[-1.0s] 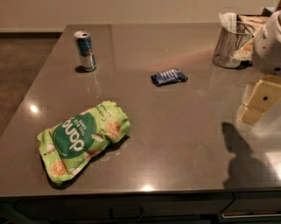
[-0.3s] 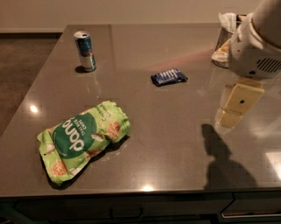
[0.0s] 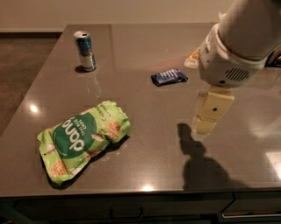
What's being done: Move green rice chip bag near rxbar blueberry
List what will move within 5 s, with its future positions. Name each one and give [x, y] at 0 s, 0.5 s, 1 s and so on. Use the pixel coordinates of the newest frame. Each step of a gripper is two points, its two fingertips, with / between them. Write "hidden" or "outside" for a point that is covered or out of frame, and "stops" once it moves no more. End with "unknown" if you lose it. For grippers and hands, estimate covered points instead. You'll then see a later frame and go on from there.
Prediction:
green rice chip bag: [83, 140] [83, 140] [83, 140] [83, 140] [83, 140] [83, 140] [82, 139] [85, 138] [93, 133] [104, 122] [117, 105]
robot gripper with beige fingers: [198, 138]/[195, 121] [164, 140]/[161, 121] [135, 142]/[132, 123] [108, 143]/[106, 124] [96, 144]/[94, 124] [92, 144]/[89, 124] [99, 141]/[94, 123] [110, 135]/[104, 122] [119, 125]/[115, 118] [124, 113]/[122, 108] [133, 97]/[133, 93]

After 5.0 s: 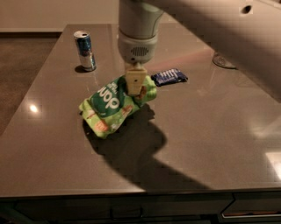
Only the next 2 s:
green rice chip bag: [117, 105] [136, 90] [154, 84] [171, 82] [184, 81]
robot gripper with beige fingers: [133, 97]/[133, 93] [151, 86]/[150, 82] [169, 81]/[168, 77] [186, 80]/[184, 76] [199, 79]/[197, 75]

